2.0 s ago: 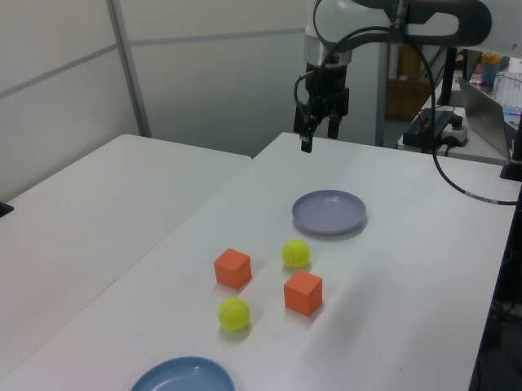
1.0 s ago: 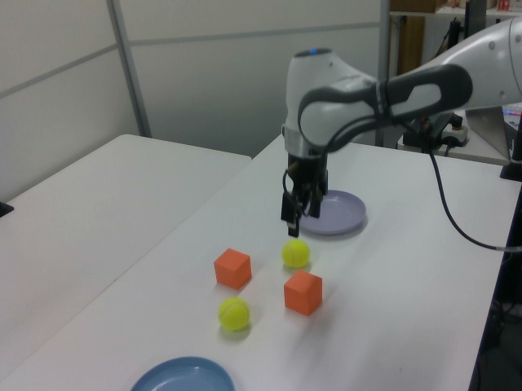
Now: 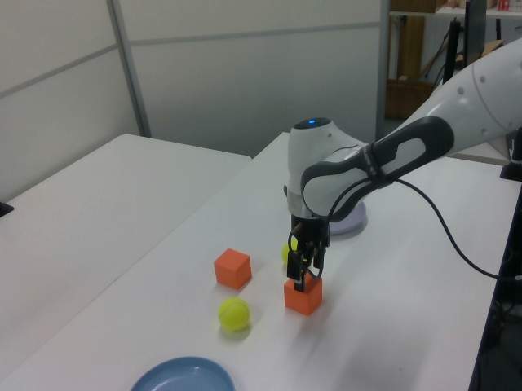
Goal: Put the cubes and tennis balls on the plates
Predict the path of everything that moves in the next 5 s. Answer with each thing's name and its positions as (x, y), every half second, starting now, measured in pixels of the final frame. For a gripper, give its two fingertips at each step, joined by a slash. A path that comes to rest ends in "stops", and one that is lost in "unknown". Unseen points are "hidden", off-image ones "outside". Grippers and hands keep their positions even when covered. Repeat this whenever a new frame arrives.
orange cube: (303, 292) (303, 293) (297, 286) (258, 277) (202, 317) (186, 370) (182, 387) (180, 389) stops
gripper: (317, 270)/(299, 291) (318, 284)/(300, 306) (308, 287)/(296, 301) (267, 269)/(255, 285) (212, 301)/(200, 321) (191, 372)/outside (195, 377)/outside (183, 323)/(155, 355) (221, 233)/(199, 255) (245, 221)/(227, 240) (249, 249)/(232, 269)

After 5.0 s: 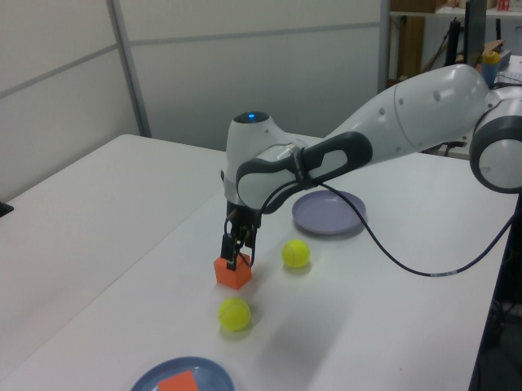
orange cube: (232, 269) (232, 269) (222, 259) (184, 256) (175, 345) (182, 369) stops
gripper: (249, 249)/(232, 269) (247, 260)/(231, 281) (232, 255)/(221, 269) (197, 249)/(184, 264) (188, 333)/(173, 356) (194, 357)/(179, 384) (196, 345)/(170, 384) (214, 267)/(184, 293) (249, 265)/(221, 286) (247, 290)/(219, 311) (247, 303)/(220, 324)

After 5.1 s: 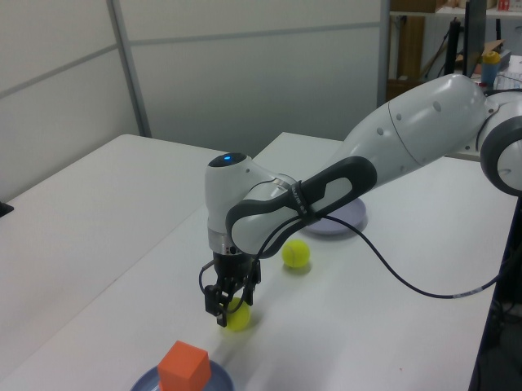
yellow tennis ball: (235, 314) (232, 284) (274, 204) (321, 198) (332, 206) (331, 212) stops
yellow tennis ball: (296, 253) (296, 253) (296, 253) (296, 253) (296, 253) (296, 253) (296, 255) (297, 261) (295, 241) (320, 193) (333, 187)
gripper: (247, 305)/(222, 325) (243, 284)/(222, 297) (286, 203)/(267, 210) (338, 190)/(319, 197) (344, 198)/(322, 207) (311, 209)/(287, 222) (302, 247)/(278, 263) (308, 255)/(284, 270) (304, 249)/(286, 259) (337, 186)/(318, 192) (342, 191)/(324, 197)

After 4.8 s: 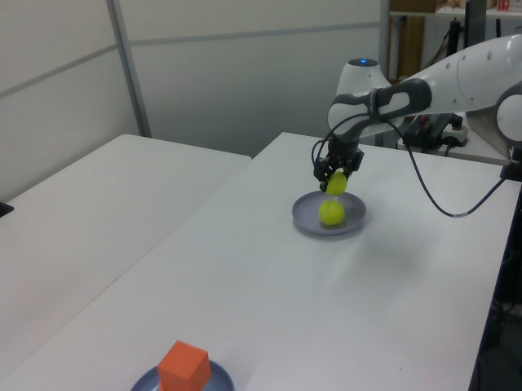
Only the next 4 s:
yellow tennis ball: (334, 183) (332, 191) (330, 196) stops
gripper: (342, 187)/(324, 192) (340, 192)/(321, 197) (335, 166)/(311, 174) (332, 140)/(306, 150) (337, 134)/(311, 147) (336, 138)/(310, 151) stops

